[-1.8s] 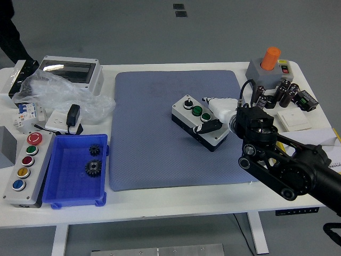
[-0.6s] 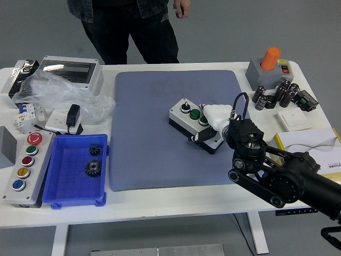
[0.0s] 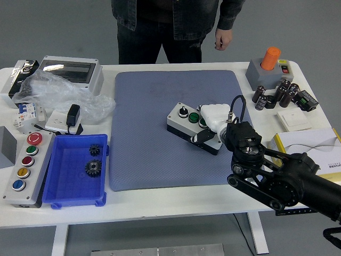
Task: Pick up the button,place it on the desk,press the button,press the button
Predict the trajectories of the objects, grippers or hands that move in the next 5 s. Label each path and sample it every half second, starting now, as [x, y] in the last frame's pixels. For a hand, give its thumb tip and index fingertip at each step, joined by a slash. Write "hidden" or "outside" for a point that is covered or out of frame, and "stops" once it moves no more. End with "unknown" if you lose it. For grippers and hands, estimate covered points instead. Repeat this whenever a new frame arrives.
grey four-button control box: [196, 129] [188, 122] [179, 129] [180, 133] [185, 132] [188, 133] stops
white robot hand: [190, 140]/[198, 108] [185, 136]/[186, 101] [180, 144]/[172, 109] [182, 147]/[171, 114] [186, 146]/[176, 114] [188, 146]/[179, 115] [189, 147]/[180, 116] [189, 147]/[180, 115] [189, 146]/[176, 114] [184, 139]/[174, 102] [195, 115]/[197, 71]
human hand: [217, 46]/[220, 50] [213, 46]/[216, 50] [210, 45]/[213, 49] [207, 45]/[210, 49] [206, 45]/[209, 49] [205, 45]/[208, 49] [205, 45]/[209, 49] [206, 45]/[209, 49] [205, 45]/[208, 49] [204, 47]/[207, 50] [202, 52]/[206, 55]

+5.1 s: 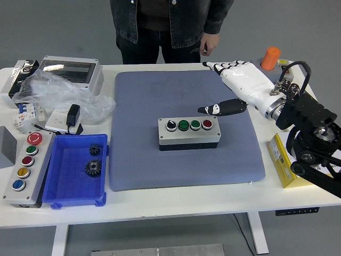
white robot hand: [198, 110]/[203, 63] [208, 124]/[204, 85] [215, 126]/[201, 110] [209, 135]/[200, 120] [208, 136]/[196, 121] [210, 113]/[198, 98] [207, 100]/[204, 75] [206, 96]/[222, 56] [229, 80]/[251, 40] [255, 67]/[282, 28] [262, 66]/[289, 29]
human hand: [202, 53]/[205, 56] [203, 53]/[206, 57] [203, 53]/[206, 57] [201, 52]/[204, 55] [187, 52]/[191, 54] outside outside outside outside outside outside

